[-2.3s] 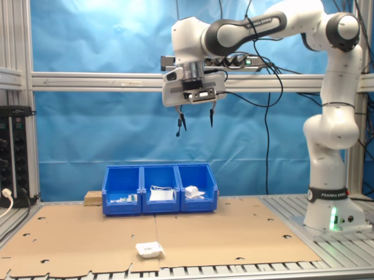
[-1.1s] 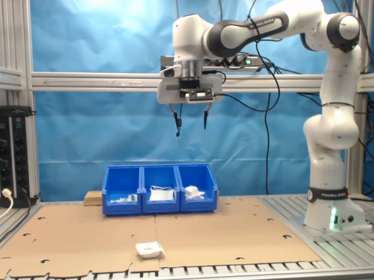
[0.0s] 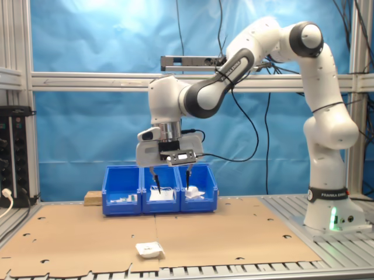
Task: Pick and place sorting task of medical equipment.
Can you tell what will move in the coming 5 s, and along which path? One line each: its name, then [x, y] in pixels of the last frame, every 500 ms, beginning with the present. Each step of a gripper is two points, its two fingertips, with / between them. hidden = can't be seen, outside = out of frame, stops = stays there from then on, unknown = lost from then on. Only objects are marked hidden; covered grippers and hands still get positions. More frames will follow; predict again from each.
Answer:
gripper: [160, 191]/[187, 187] [146, 211]/[172, 207] [133, 208]/[160, 207] [135, 225]/[162, 222] [139, 238]/[166, 234] [138, 245]/[165, 240] [136, 248]/[163, 244] stops

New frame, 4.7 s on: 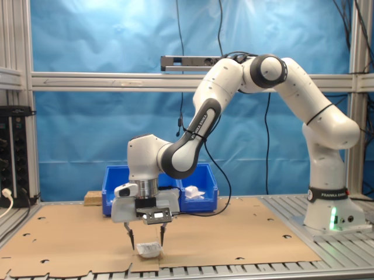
white medical packet: [150, 250] [150, 250] [150, 250] [148, 247] [151, 244] [159, 222] [169, 176] [180, 129] [190, 135] [193, 146] [193, 156]
gripper: [134, 248]/[161, 245] [135, 249]/[161, 246] [135, 250]/[162, 246] [140, 249]/[157, 247] [147, 248]/[150, 248] [155, 224]/[158, 224] [163, 165]/[166, 164] [179, 131]/[182, 130] [190, 134]/[193, 133] [193, 148]/[195, 148] [192, 158]/[195, 157]

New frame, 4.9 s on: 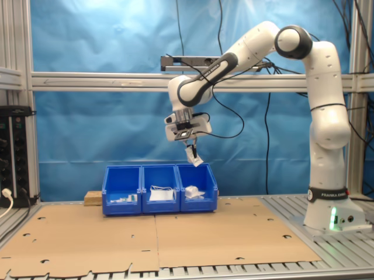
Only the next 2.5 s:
white medical packet: [193, 156] [192, 157] [191, 157] [190, 160] [194, 187] [196, 194]
gripper: [193, 157]/[195, 157] [191, 158]/[193, 158] [190, 158]/[192, 158] [189, 158]/[191, 157] [185, 158]/[195, 157] [177, 151]/[194, 151]

